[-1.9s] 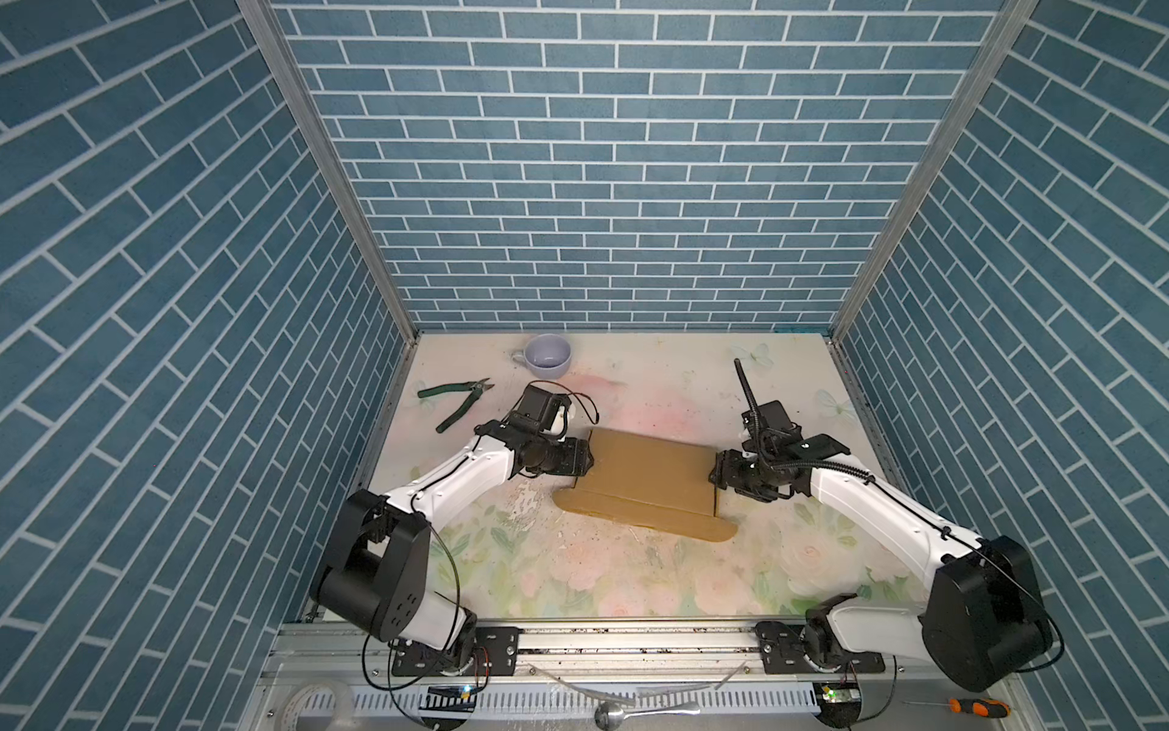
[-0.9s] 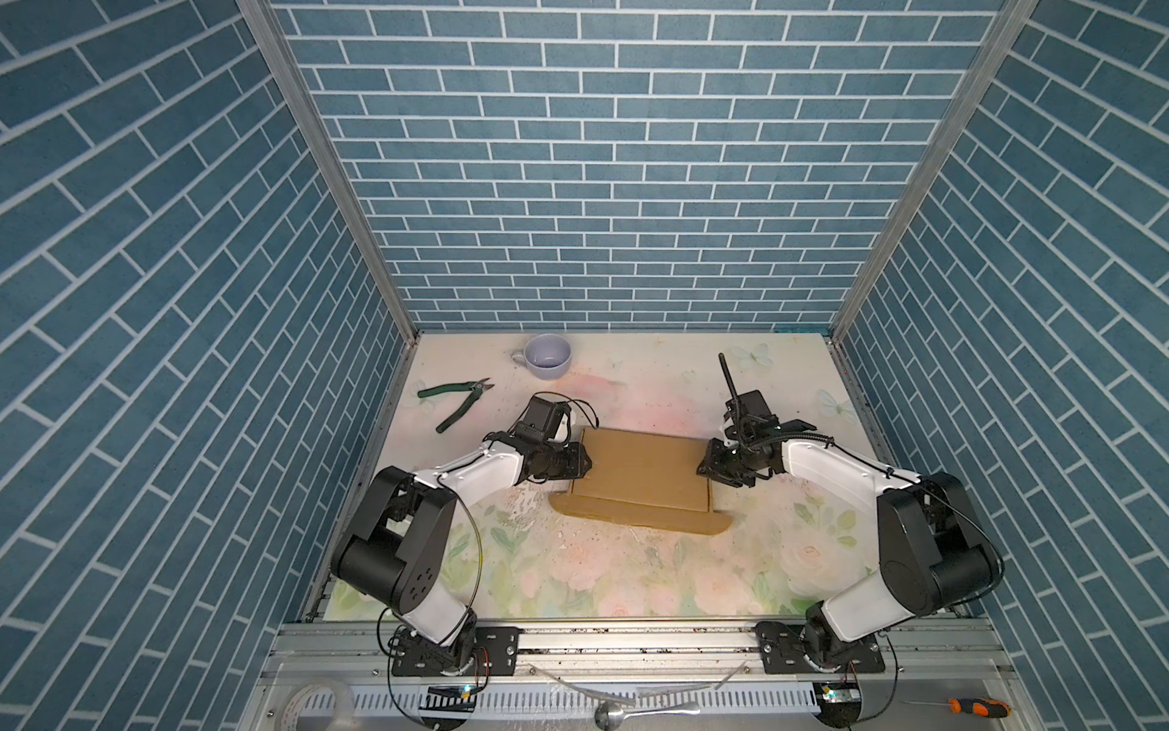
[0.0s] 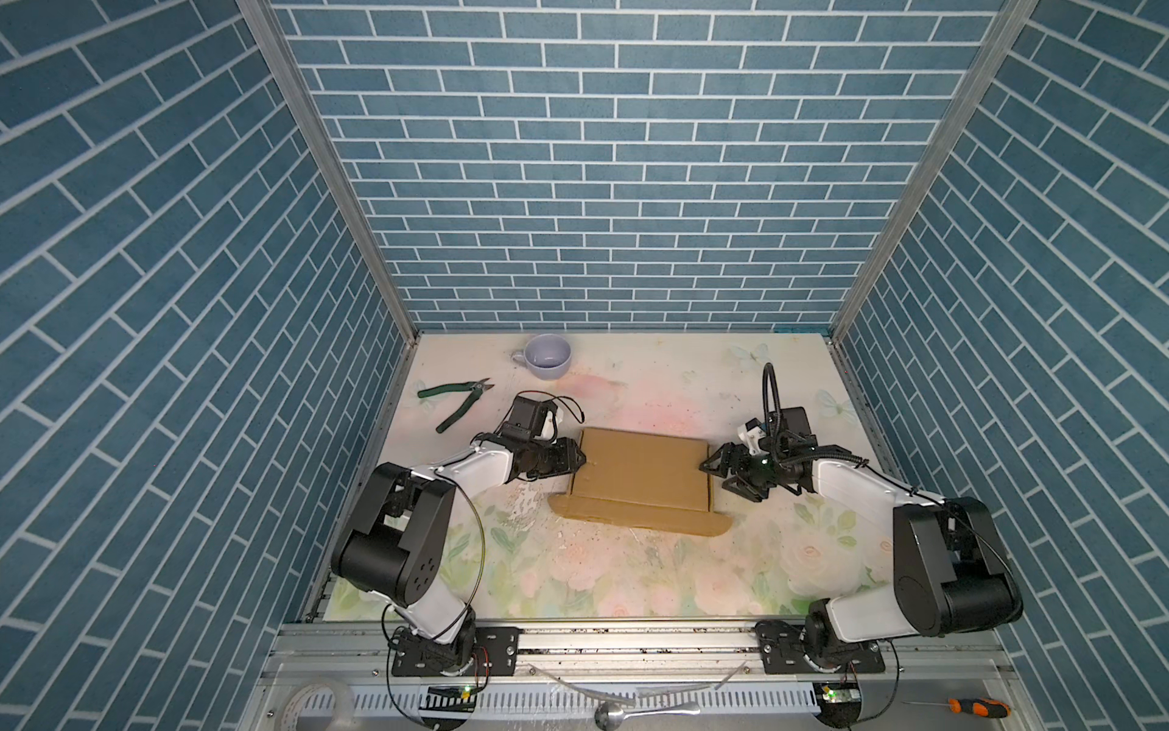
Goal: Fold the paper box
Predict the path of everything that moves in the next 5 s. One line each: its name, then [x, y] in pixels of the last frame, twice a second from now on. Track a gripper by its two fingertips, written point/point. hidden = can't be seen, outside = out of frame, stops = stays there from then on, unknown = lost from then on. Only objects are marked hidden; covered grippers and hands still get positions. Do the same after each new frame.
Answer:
brown cardboard box: [641, 479] [640, 473] [636, 469] [634, 463] [634, 453] [643, 436] [647, 426] [647, 435] [642, 438] [626, 446] [626, 453]
robot's left gripper: [565, 463]/[584, 460] [570, 457]/[582, 454] [570, 457]/[577, 455] [568, 452]/[575, 450] [535, 446]/[563, 442] [509, 381]/[549, 390] [619, 444]/[627, 495] [634, 434]/[630, 474] [638, 436]/[636, 455] [621, 442]/[620, 462] [617, 449]/[616, 474]
robot's right gripper: [701, 467]/[722, 485] [693, 474]/[712, 497] [685, 471]/[701, 494] [674, 473]/[685, 489] [677, 462]/[683, 476] [689, 439]/[692, 456] [696, 432]/[697, 452] [698, 441]/[698, 463] [698, 440]/[698, 468] [725, 433]/[722, 465] [736, 448]/[745, 477]

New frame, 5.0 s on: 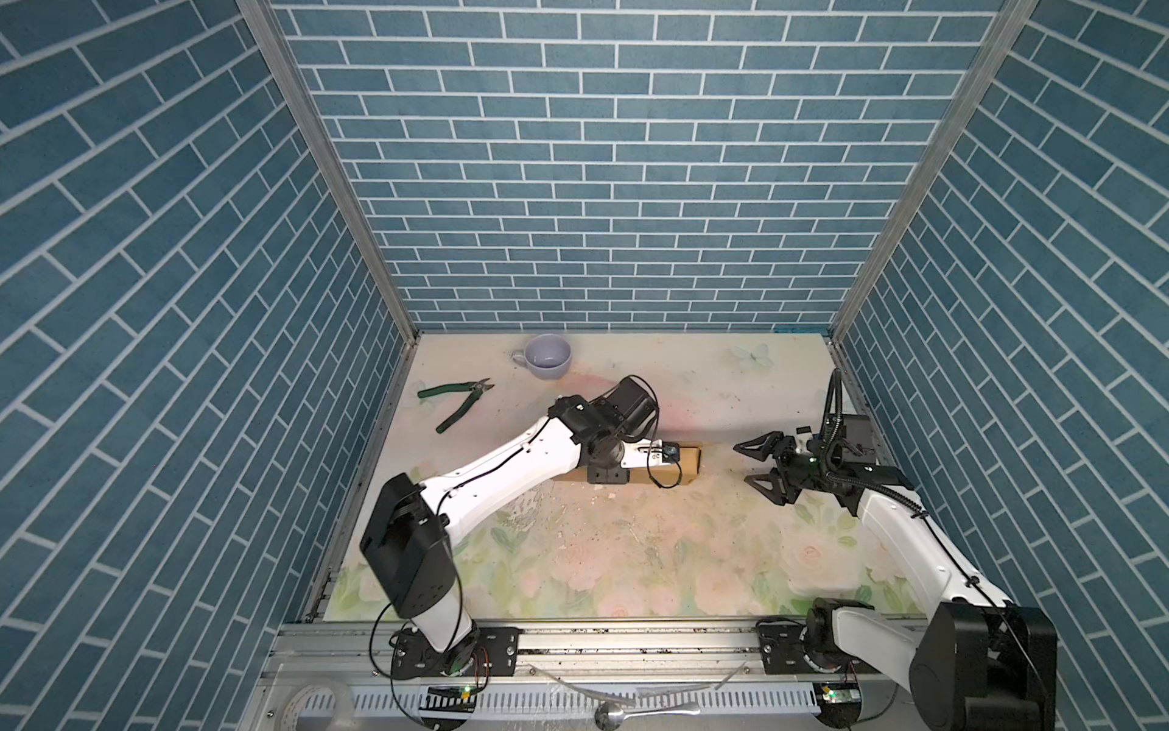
robot's left gripper: [617, 449]/[616, 474] [620, 443]/[618, 472] [622, 429]/[620, 471] [627, 416]/[626, 462] [630, 408]/[631, 458] [629, 420]/[629, 465] stops
robot's right gripper: [736, 448]/[745, 477] [734, 453]/[744, 482] [734, 454]/[744, 482] [733, 457]/[743, 483] [735, 447]/[753, 466] [730, 449]/[753, 460] [709, 429]/[732, 421] [702, 439]/[722, 428] [701, 436]/[706, 431] stops

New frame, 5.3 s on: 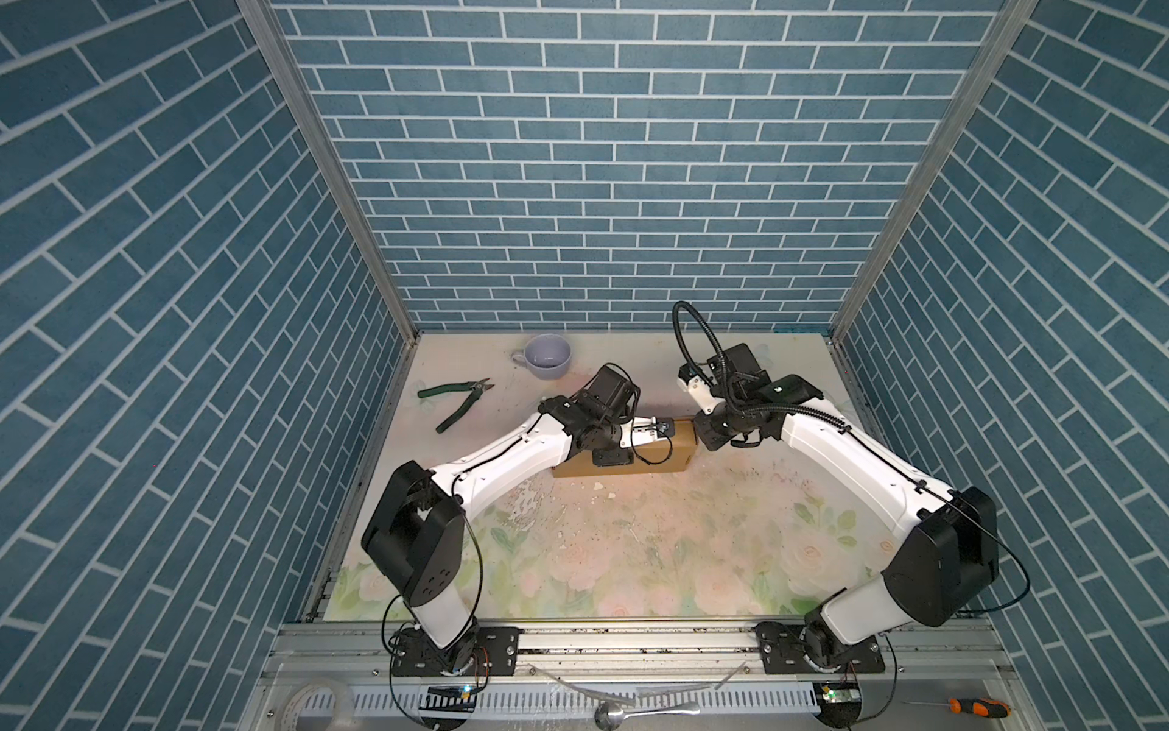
brown cardboard box: [626, 444] [626, 439] [626, 434] [626, 433] [630, 421] [635, 404] stops
robot's left gripper: [625, 424]/[627, 454] [626, 422]/[628, 451] [625, 419]/[628, 448] [625, 411]/[630, 454] [620, 387]/[634, 435] [537, 371]/[568, 392] [543, 339]/[575, 362] [573, 314]/[592, 340] [585, 328]/[596, 349] [587, 335]/[592, 345] [588, 343]/[589, 343]

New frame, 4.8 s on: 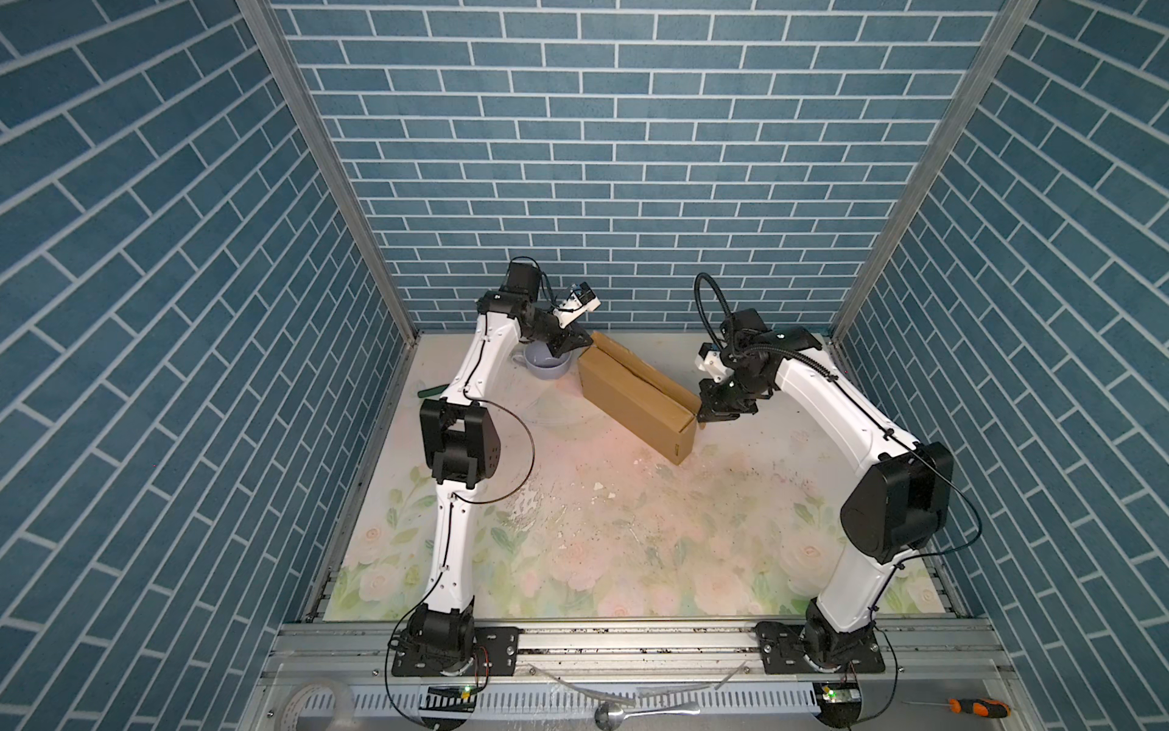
brown cardboard box: [639, 397] [635, 403] [631, 410] stops
robot's left gripper: [590, 339]/[592, 342] [581, 352]/[581, 353] [568, 373]/[569, 374] [564, 381]/[565, 382] [564, 378]/[565, 379] [558, 389]/[559, 389] stops

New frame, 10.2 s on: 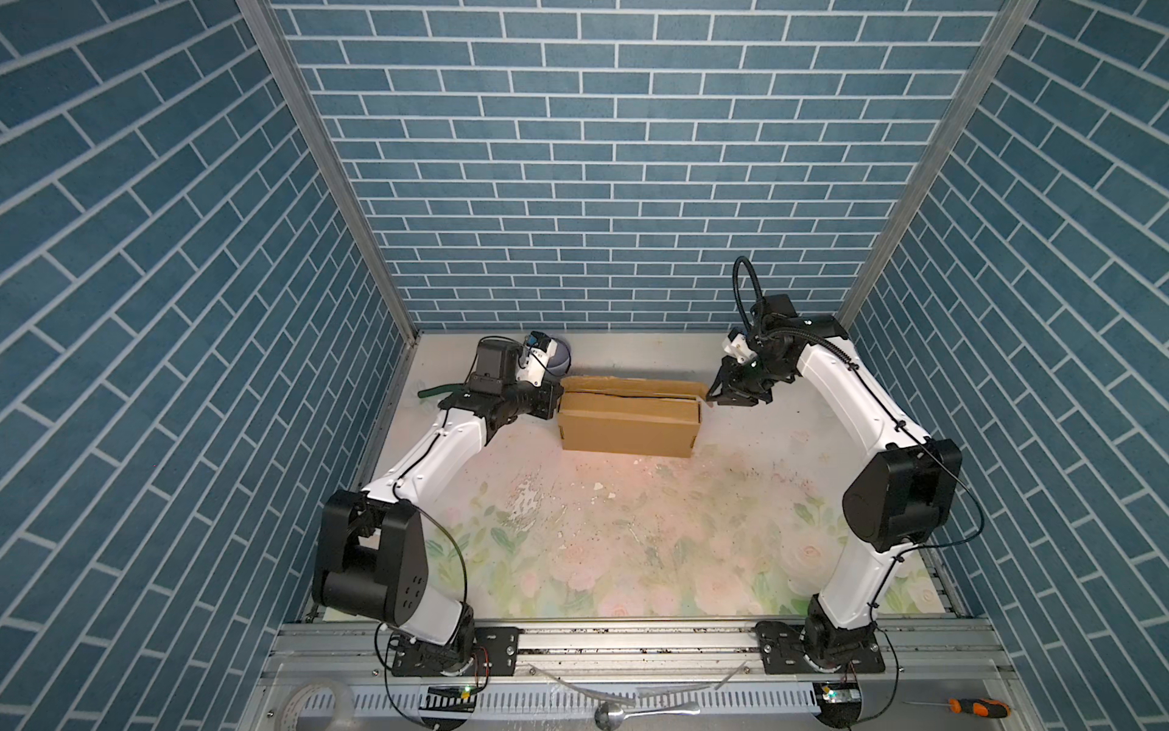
robot's right gripper: [707, 398]/[717, 402] [704, 403]/[705, 403] [697, 391]/[697, 391] [699, 404]/[700, 404] [701, 410]/[701, 410] [706, 409]/[713, 412] [707, 413]/[715, 415] [710, 393]/[732, 395] [707, 405]/[719, 404] [711, 406]/[711, 406] [689, 417]/[722, 393]

